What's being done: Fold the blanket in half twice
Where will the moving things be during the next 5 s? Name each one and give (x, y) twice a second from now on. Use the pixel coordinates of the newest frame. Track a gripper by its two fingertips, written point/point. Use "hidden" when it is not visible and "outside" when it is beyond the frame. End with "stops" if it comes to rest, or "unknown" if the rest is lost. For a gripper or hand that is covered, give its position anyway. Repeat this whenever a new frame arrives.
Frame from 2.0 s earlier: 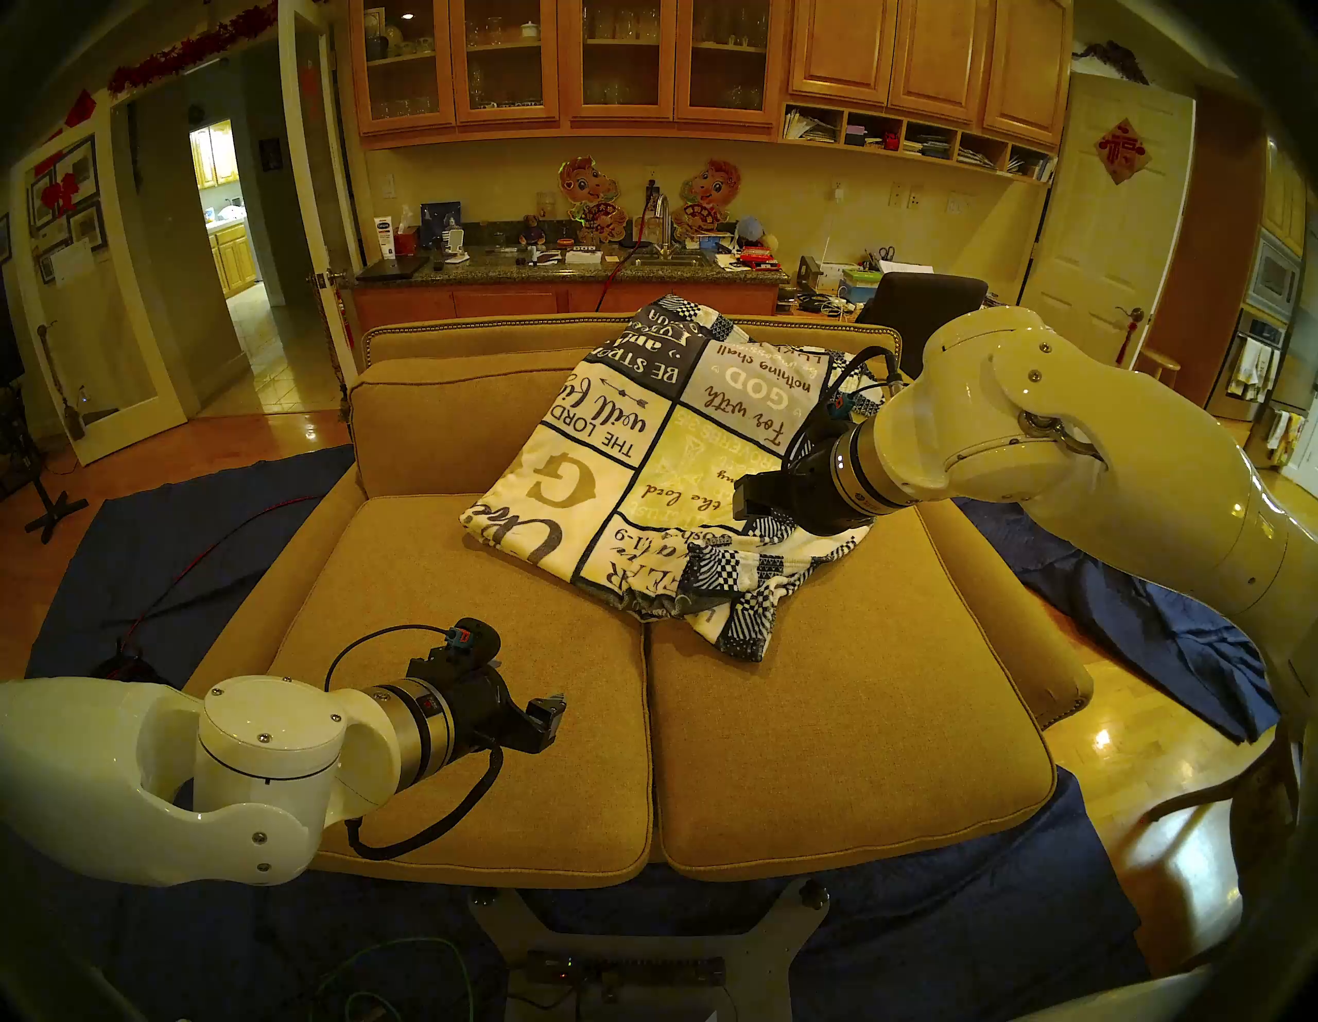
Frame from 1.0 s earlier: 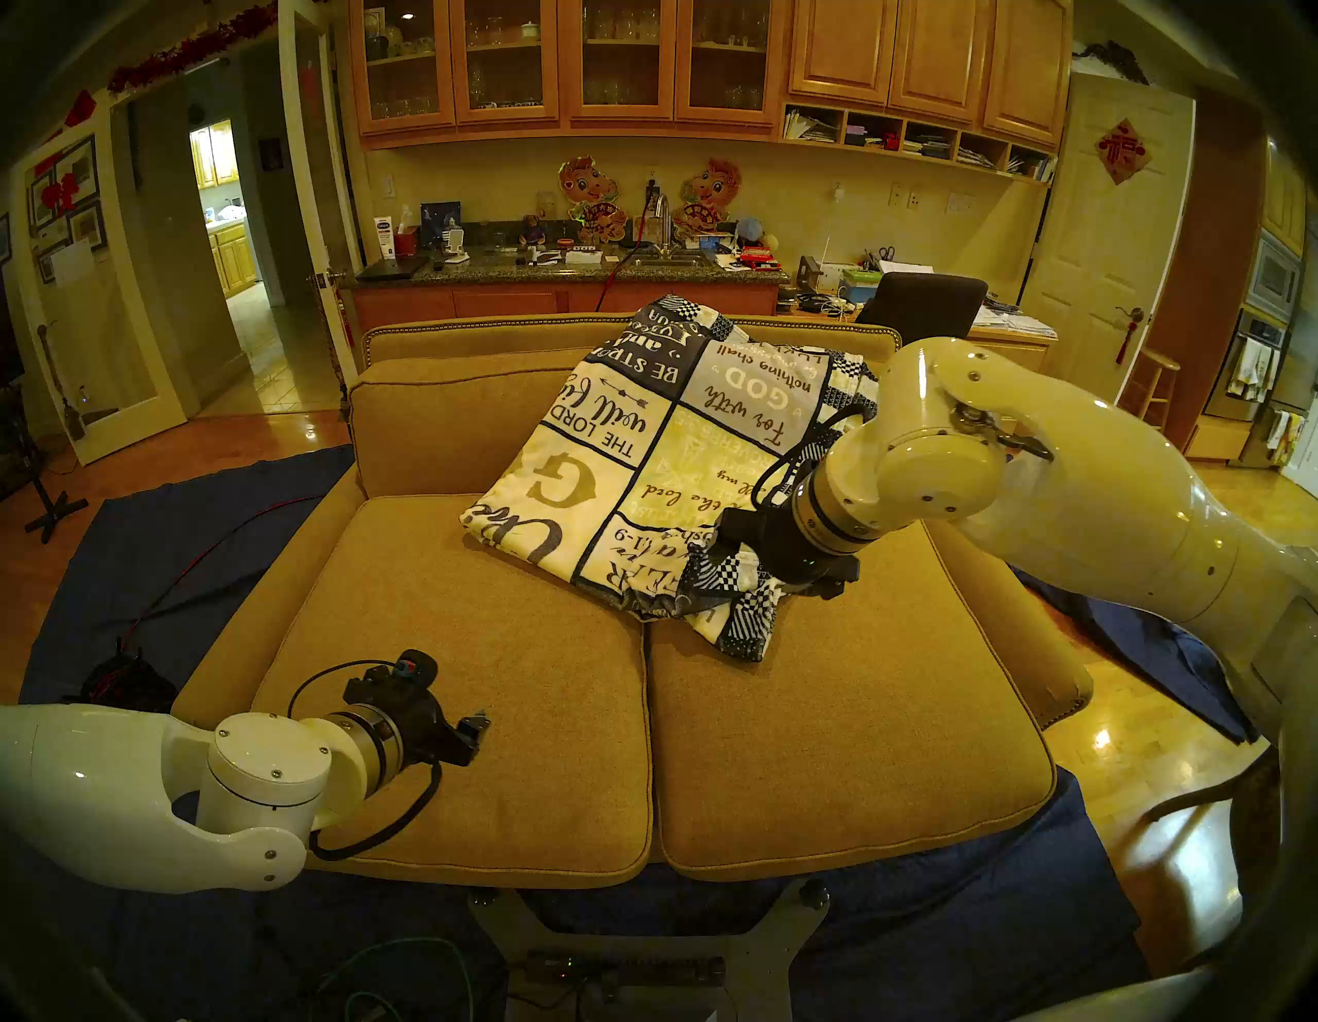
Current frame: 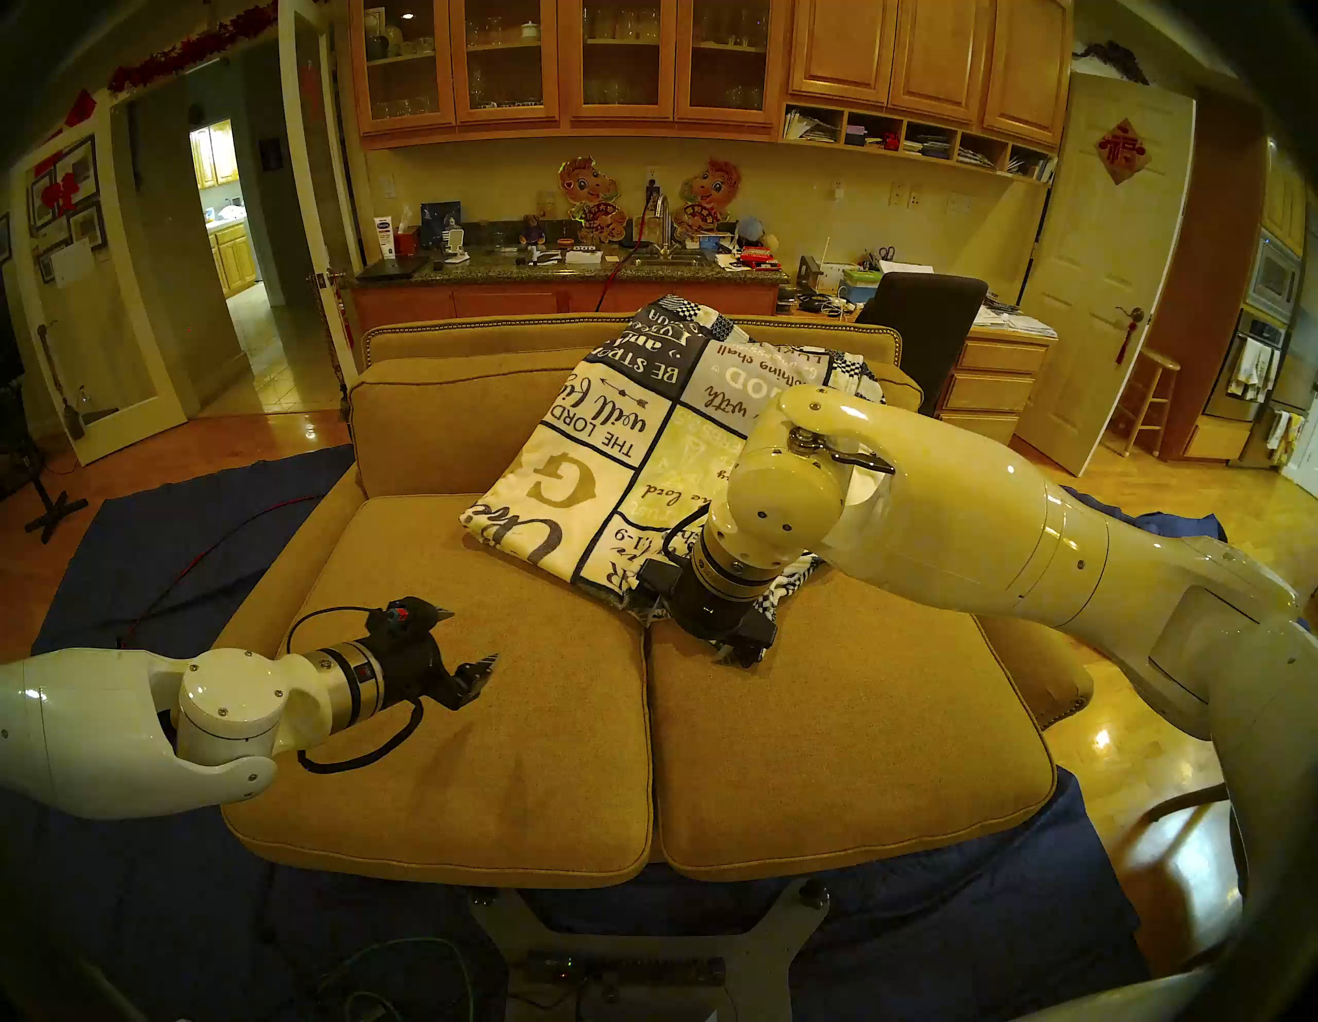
robot's left gripper: (430, 619)/(476, 659) (446, 618)/(491, 660) (446, 618)/(491, 659) (472, 658)/(522, 699) (411, 650)/(459, 687) (365, 625)/(407, 660) (345, 534)/(386, 567) (377, 495)/(416, 525) (421, 493)/(460, 520) (454, 475)/(492, 497) (493, 514)/(526, 531)
robot's right gripper: (721, 647)/(658, 611) (727, 629)/(663, 596) (729, 626)/(665, 593) (731, 639)/(666, 604) (744, 651)/(680, 614) stops

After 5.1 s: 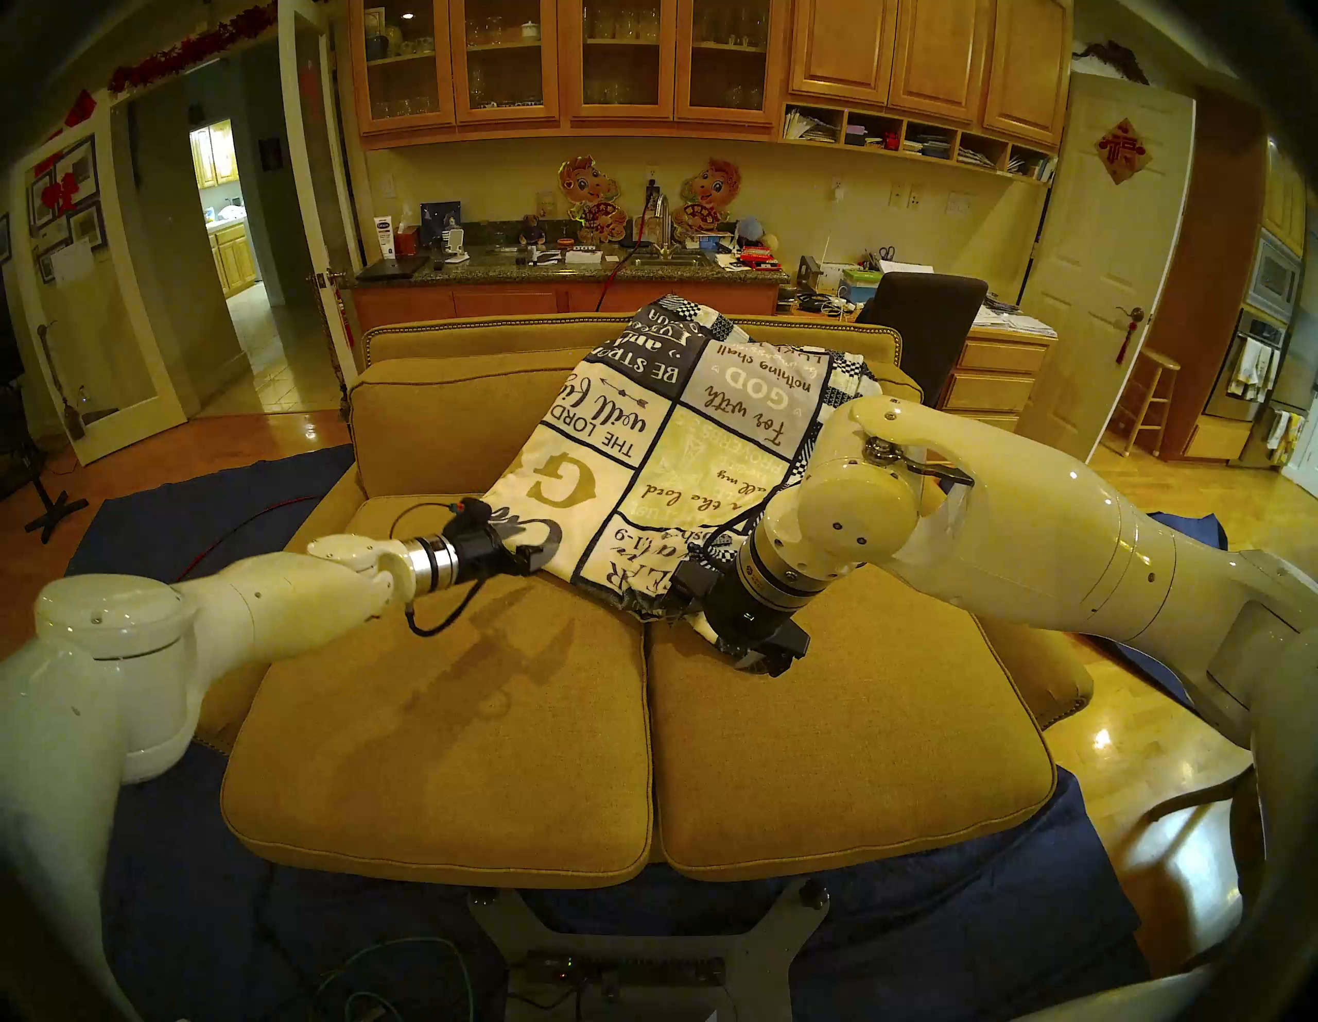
robot's left gripper: (503, 530)/(536, 547) (489, 527)/(522, 538) (486, 540)/(520, 544) (494, 541)/(528, 540) (503, 546)/(538, 540) (523, 543)/(559, 535) (537, 547)/(572, 536) (543, 551)/(578, 540) (551, 555)/(585, 546) (560, 556)/(594, 548) (608, 579)/(642, 571)
robot's right gripper: (748, 654)/(686, 614) (754, 656)/(692, 616) (754, 654)/(692, 615) (755, 653)/(693, 613) (759, 649)/(698, 610) (763, 643)/(703, 603) stops

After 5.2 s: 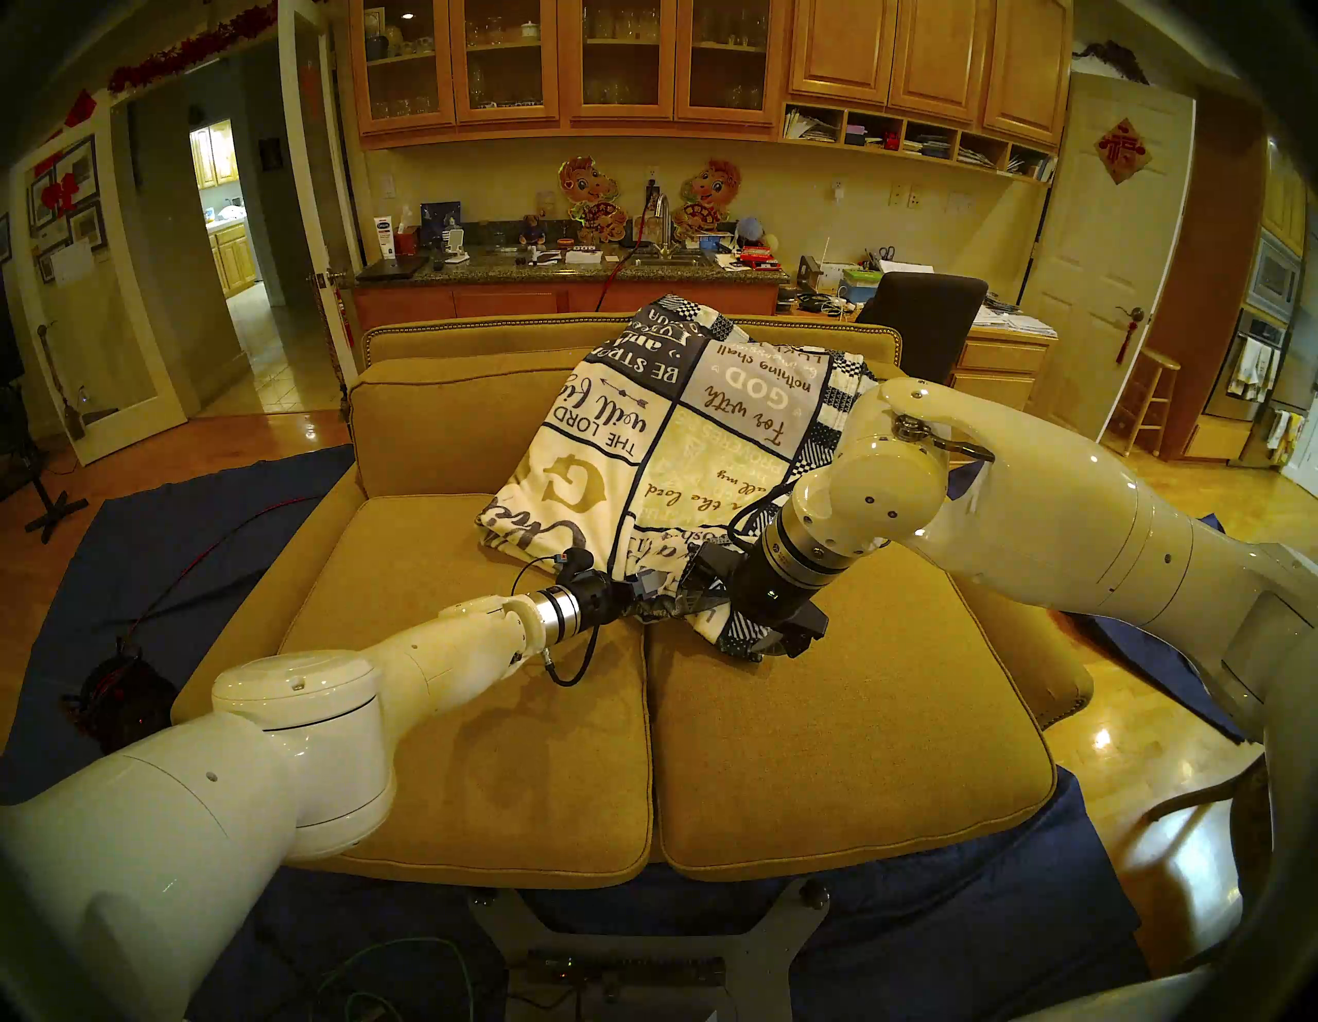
robot's left gripper: (615, 587)/(647, 580) (601, 595)/(633, 591) (593, 572)/(627, 576) (606, 613)/(642, 617) (595, 625)/(634, 630) (565, 641)/(609, 652) (575, 620)/(619, 630) (555, 622)/(601, 631) (541, 591)/(586, 608) (549, 552)/(595, 567) (548, 541)/(598, 539)

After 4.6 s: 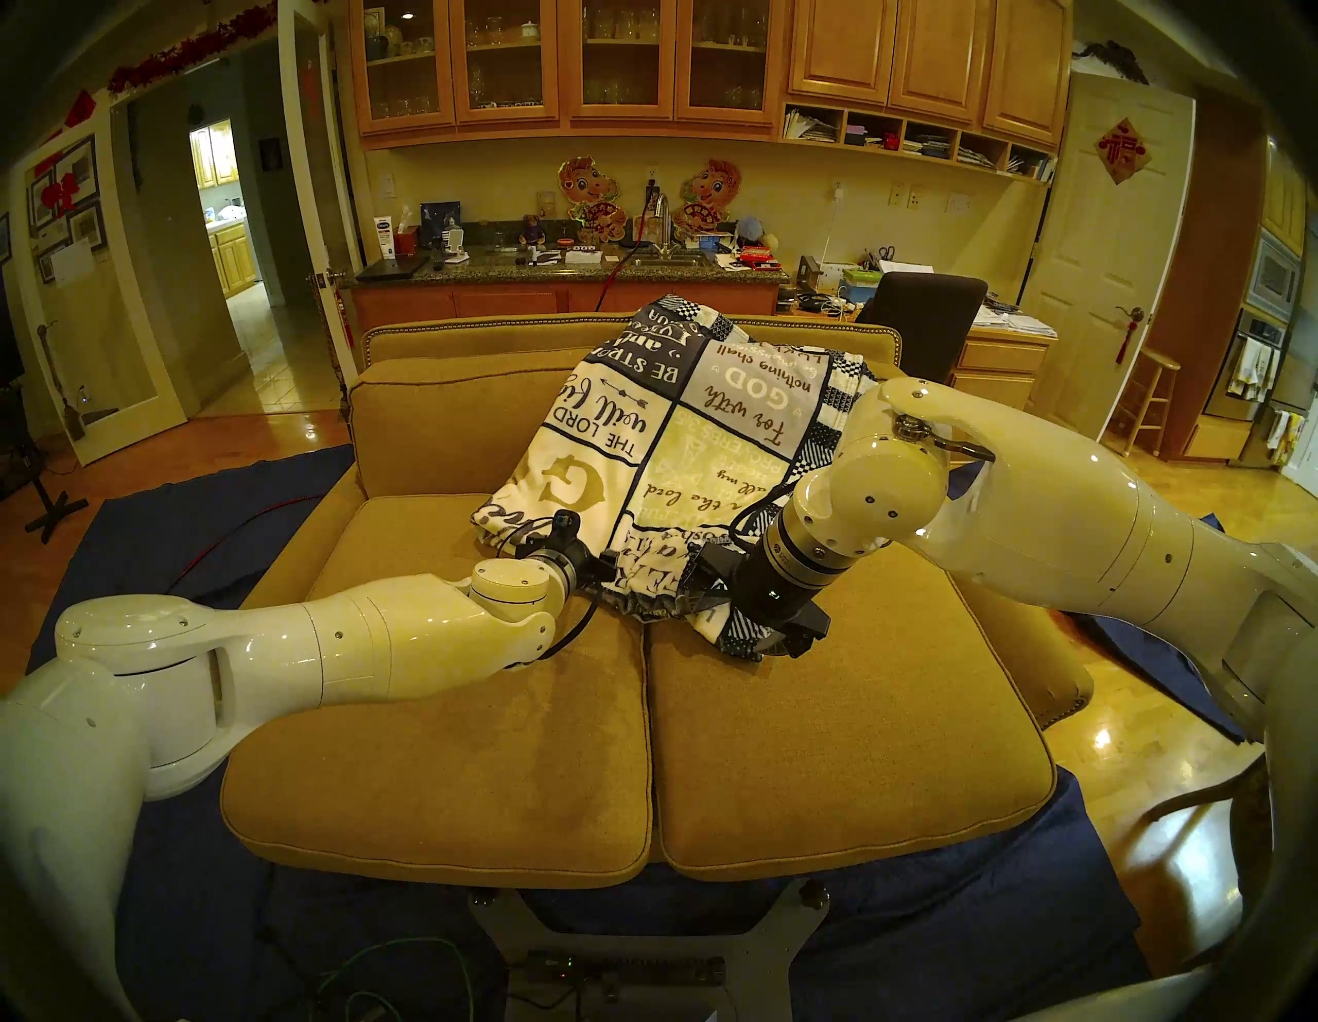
robot's left gripper: (553, 544)/(600, 556) (547, 544)/(596, 539) (530, 553)/(576, 544) (533, 551)/(574, 539) (572, 541)/(611, 527) (587, 553)/(628, 538) (569, 555)/(608, 537) (551, 584)/(585, 559) (533, 585)/(563, 558) (532, 576)/(560, 549) (525, 568)/(547, 546)

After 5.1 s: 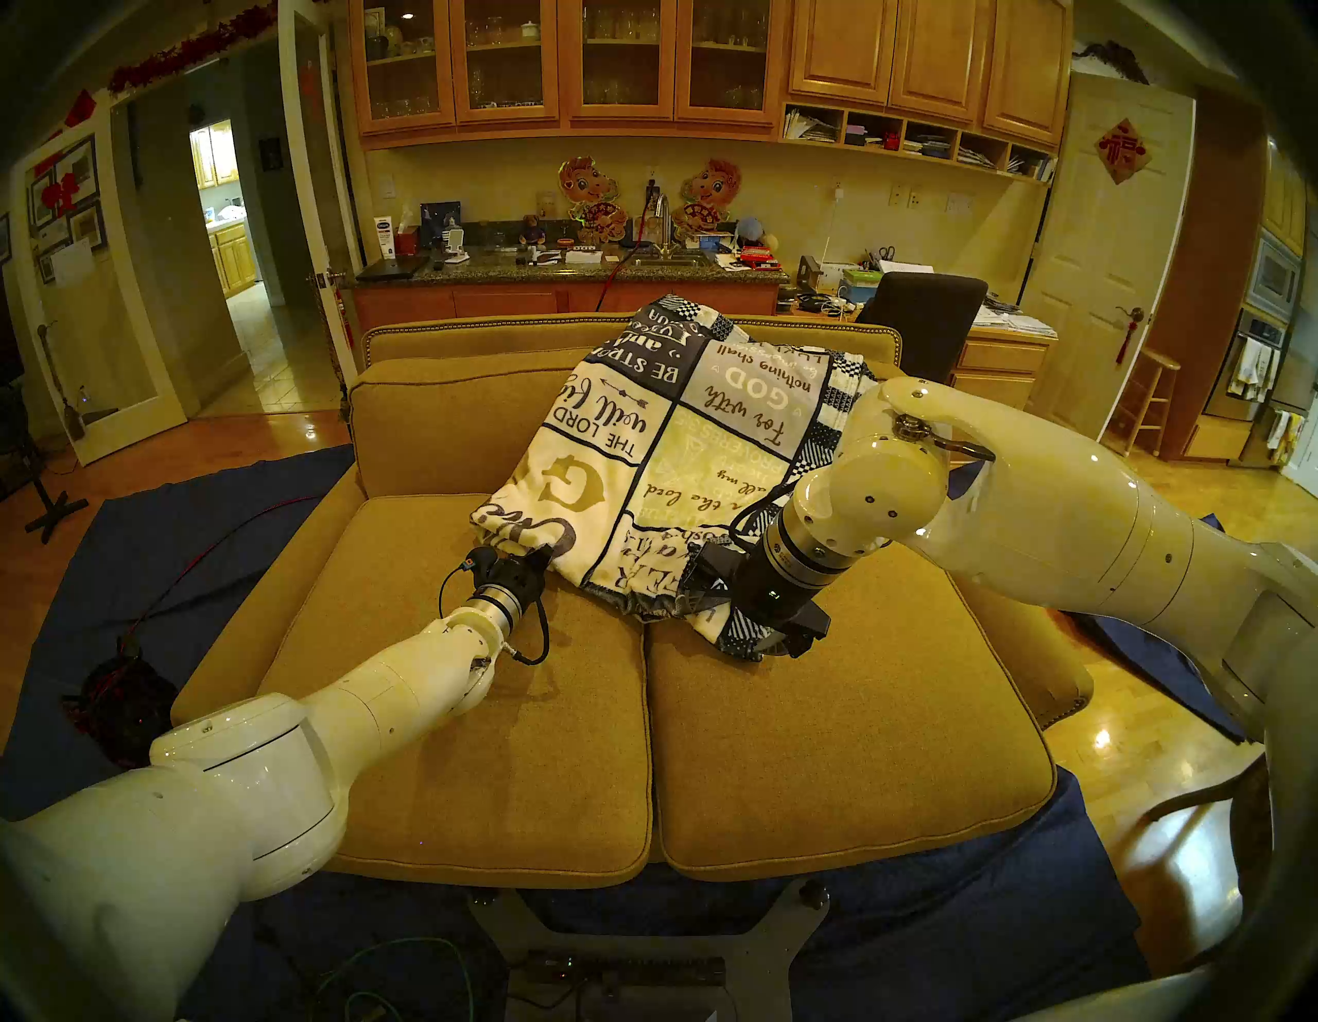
robot's left gripper: (535, 557)/(536, 556) (572, 554)/(573, 553) (551, 592)/(570, 565) (551, 601)/(574, 567) (531, 581)/(553, 546) (523, 567)/(544, 533) (510, 557)/(529, 522) (506, 556)/(523, 519) (512, 538)/(512, 537) (546, 527)/(547, 526) (552, 555)/(553, 553)

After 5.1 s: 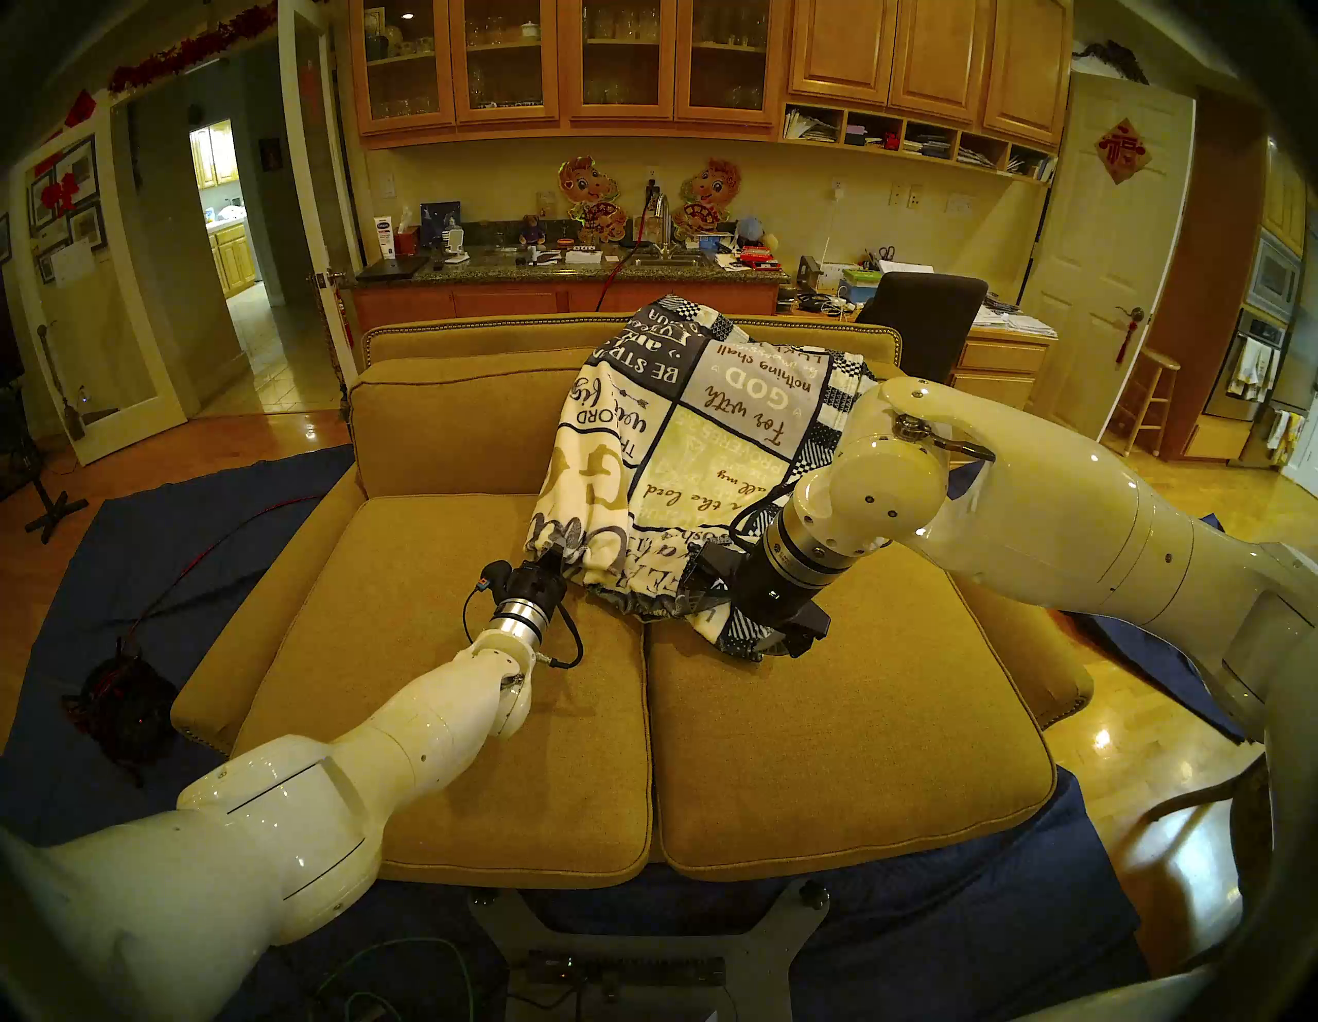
patchwork blanket with printed text: (702, 476) (702, 476) (708, 474) (712, 477) (714, 481) (718, 490) (713, 513) (706, 545) (703, 556) stops
robot's left gripper: (552, 555)/(553, 554) (551, 541)/(552, 540) (569, 529)/(570, 528) (577, 543)/(578, 542) (561, 570)/(562, 569) (584, 637)/(585, 636) (560, 703)/(562, 702) (540, 766)/(541, 765) (507, 803)/(508, 802) (440, 855)/(496, 822) (455, 699)/(518, 680)

